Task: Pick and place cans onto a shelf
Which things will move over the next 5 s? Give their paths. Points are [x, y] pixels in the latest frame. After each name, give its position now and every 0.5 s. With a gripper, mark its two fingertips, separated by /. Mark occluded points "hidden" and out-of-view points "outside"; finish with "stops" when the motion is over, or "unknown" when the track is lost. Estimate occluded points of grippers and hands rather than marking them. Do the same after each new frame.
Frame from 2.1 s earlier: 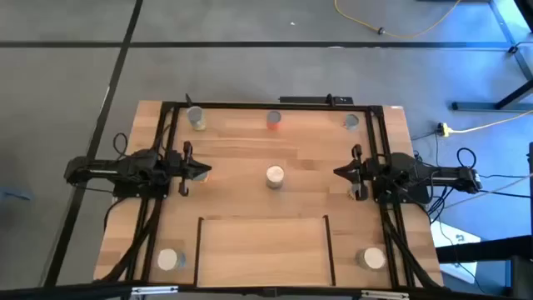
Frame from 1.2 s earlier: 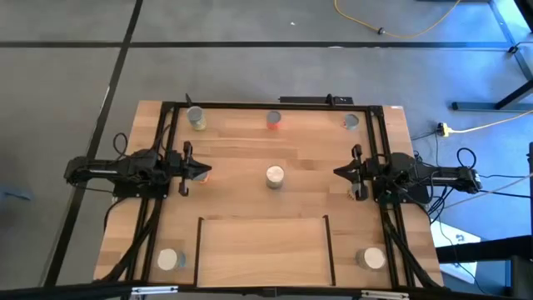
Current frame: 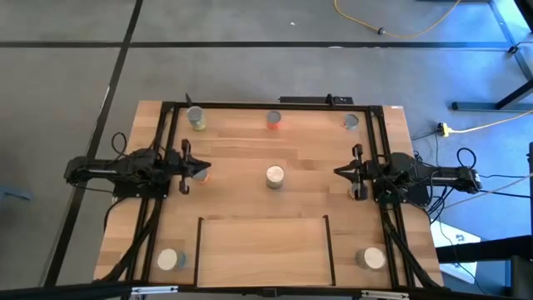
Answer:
robot's left gripper: [211, 164]/[211, 164] [198, 139]/[198, 139] [198, 120]/[198, 120] [196, 103]/[196, 103] [198, 103]/[198, 103] [213, 116]/[213, 116] [236, 143]/[237, 145] [255, 163]/[255, 166] [270, 176]/[269, 178] stops
robot's right gripper: [334, 172]/[334, 170] [343, 150]/[343, 149] [349, 141]/[350, 139] [342, 134]/[342, 133] [341, 134]/[342, 133] [336, 135]/[337, 134] [334, 136]/[335, 135] [334, 139]/[335, 138] stops

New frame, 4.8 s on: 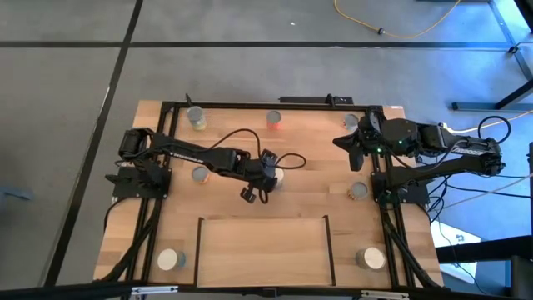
white-lidded can with blue label: [275, 177] [275, 177] [275, 177] [275, 177] [275, 177] [275, 177] [277, 178] [276, 175] [278, 170] [281, 163] [271, 164]
robot's left gripper: [272, 178]/[271, 180] [272, 179]/[271, 181] [272, 178]/[271, 180] [272, 180]/[271, 182] [272, 180]/[270, 182] [272, 179]/[271, 181] [273, 181]/[272, 183] [273, 180]/[273, 180] [276, 174]/[276, 174] [282, 163]/[282, 163] [273, 166]/[273, 166]

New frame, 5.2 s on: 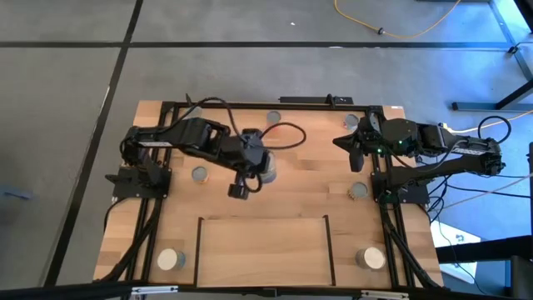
white-lidded can with blue label: [265, 167] [252, 197] [240, 224] [231, 244] [226, 255] stops
robot's left gripper: [263, 171]/[263, 171] [249, 206]/[249, 206] [236, 227]/[236, 227] [226, 249]/[226, 249] [224, 261]/[224, 261] [226, 262]/[226, 262] [224, 264]/[224, 265] [224, 263]/[224, 266] [223, 264]/[223, 266] [224, 256]/[225, 258] [234, 229]/[234, 229]

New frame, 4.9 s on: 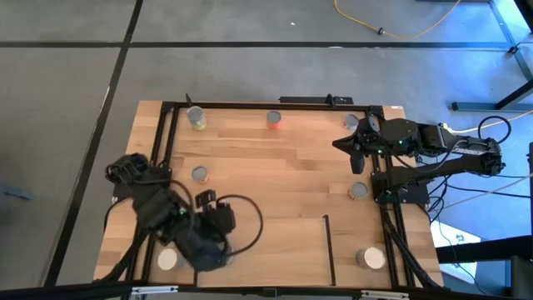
white-lidded can with blue label: [222, 253] [222, 253] [222, 253] [220, 261] stops
robot's left gripper: [231, 231]/[231, 231] [229, 232]/[229, 232] [224, 238]/[224, 238] [216, 247]/[216, 247] [216, 248]/[216, 248] [235, 243]/[235, 243] [239, 216]/[239, 216] [239, 215]/[239, 215] [239, 214]/[239, 214] [244, 203]/[244, 203] [253, 173]/[253, 173]

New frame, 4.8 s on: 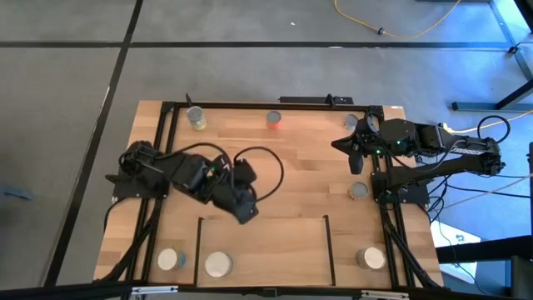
robot's left gripper: [250, 187]/[250, 187] [255, 155]/[255, 155] [248, 121]/[251, 123] [233, 93]/[236, 95] [205, 69]/[208, 70] [198, 68]/[201, 69] [195, 87]/[198, 88] [196, 106]/[199, 107] [198, 113]/[200, 114] [197, 113]/[199, 115] [201, 117]/[203, 119]
robot's right gripper: [331, 145]/[331, 144] [331, 145]/[331, 144] [329, 142]/[329, 141] [330, 128]/[331, 127] [338, 111]/[339, 110] [339, 104]/[340, 104] stops

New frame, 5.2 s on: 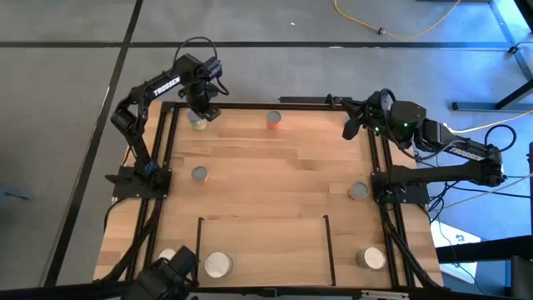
can with yellow-green label: [197, 118] [197, 118] [197, 118] [197, 118] [195, 118] [193, 117] [188, 117] [197, 112] [208, 129] [217, 161] [225, 194]
robot's left gripper: [201, 117]/[203, 118] [199, 116]/[201, 117] [196, 117]/[198, 119] [197, 116]/[199, 118] [195, 120]/[197, 122] [194, 119]/[194, 120] [192, 119]/[192, 119] [193, 112]/[193, 112] [213, 121]/[213, 121] [219, 159]/[219, 159] [211, 194]/[211, 194]

